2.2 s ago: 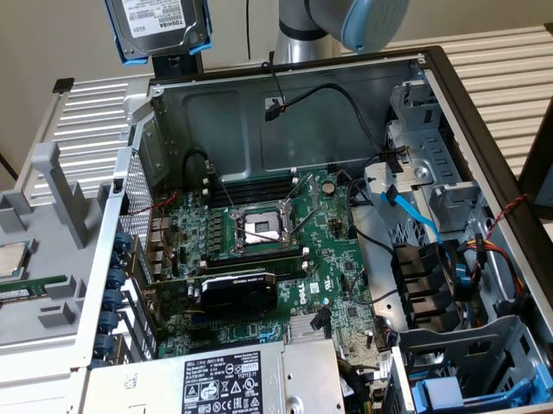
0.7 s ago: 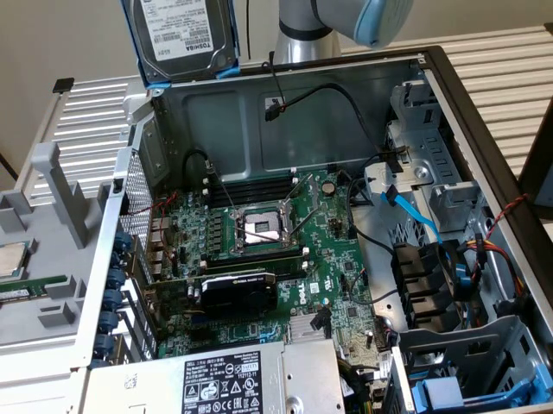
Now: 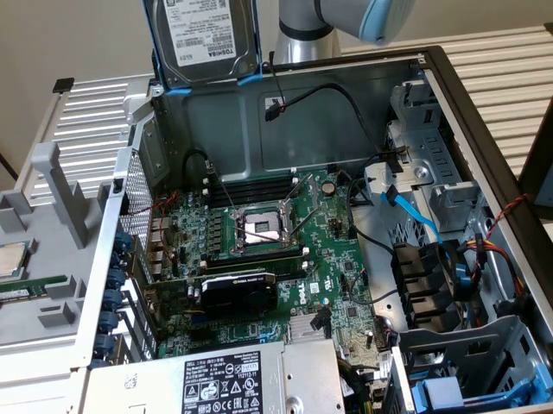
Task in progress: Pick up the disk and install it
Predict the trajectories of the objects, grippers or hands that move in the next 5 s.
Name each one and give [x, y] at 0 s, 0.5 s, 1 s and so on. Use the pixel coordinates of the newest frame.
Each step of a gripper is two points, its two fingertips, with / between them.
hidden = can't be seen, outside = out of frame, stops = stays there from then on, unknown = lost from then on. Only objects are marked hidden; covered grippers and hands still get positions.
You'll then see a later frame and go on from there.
Toshiba hard disk in blue caddy: [203, 26] [221, 28] [238, 31] [252, 36] [267, 41] [282, 46] [296, 50] [305, 52] [317, 39] [332, 33] [347, 32]

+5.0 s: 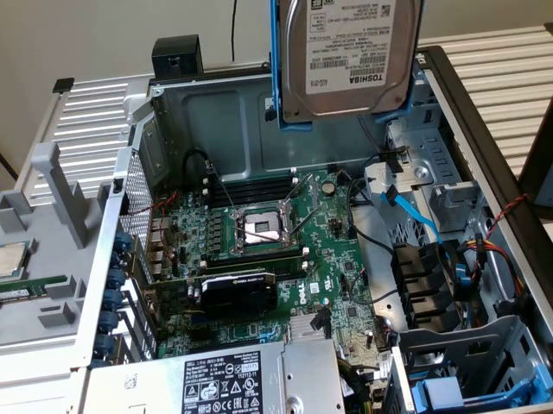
Toshiba hard disk in blue caddy: [347, 32] [373, 37] [398, 42] [424, 48] [447, 53] [459, 60] [471, 66] [484, 73] [496, 79] [508, 87] [520, 91]
black Robotiq gripper: outside outside outside outside outside outside outside outside [493, 10]/[482, 2] [503, 16]/[492, 5] [518, 19]/[507, 8]

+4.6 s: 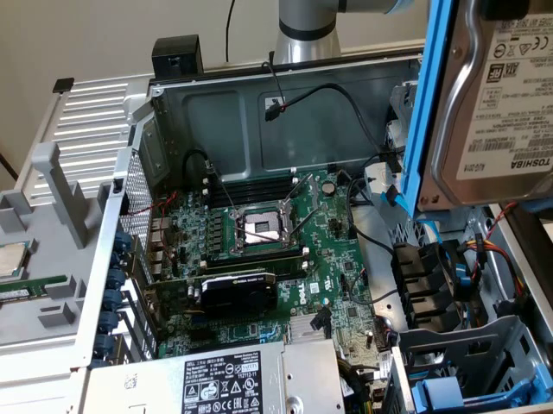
Toshiba hard disk in blue caddy: [510, 88] [522, 92] [528, 93] [529, 93] [528, 95] [528, 96] [527, 98] [526, 99] [525, 110] [524, 126] [522, 142]
black Robotiq gripper: [505, 17]/[494, 6] [521, 20]/[510, 8] [529, 21]/[516, 9] [530, 21]/[518, 9] [529, 24]/[517, 12] [528, 27]/[516, 15] [527, 30]/[515, 18] [527, 33]/[514, 21] [526, 54]/[514, 41] [525, 86]/[513, 71] [525, 118]/[513, 101]

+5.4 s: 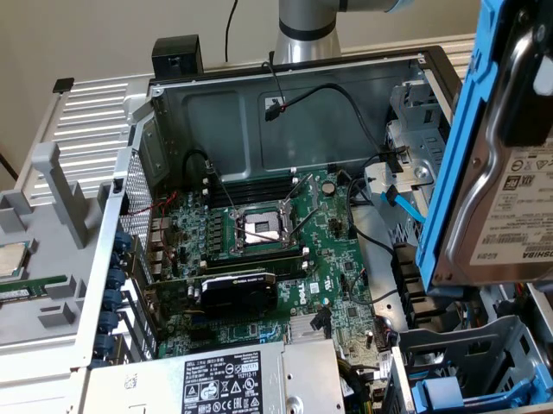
Toshiba hard disk in blue caddy: [521, 155] [520, 156] [519, 160] [516, 167] [512, 180] [509, 198] [506, 213] [503, 225] [500, 237] [497, 249] [496, 252]
black Robotiq gripper: [524, 143]/[512, 125] [524, 144]/[512, 126] [521, 152]/[509, 134] [517, 164]/[505, 145] [512, 183]/[500, 164] [506, 203]/[495, 183] [501, 220]/[491, 200] [497, 234]/[487, 214] [493, 248]/[483, 228] [488, 262]/[479, 241] [487, 265]/[478, 244]

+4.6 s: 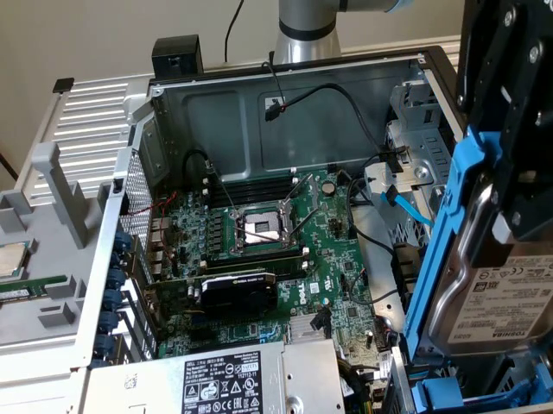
Toshiba hard disk in blue caddy: [496, 252] [496, 253] [495, 253] [496, 256] [495, 259] [494, 262] [492, 264] [491, 266] [490, 267] stops
black Robotiq gripper: [487, 265]/[478, 244] [487, 265]/[477, 244] [487, 266]/[477, 245] [487, 268]/[477, 247] [487, 271]/[477, 250] [485, 275]/[476, 254] [484, 277]/[474, 256] [482, 278]/[473, 257] [480, 279]/[471, 259] stops

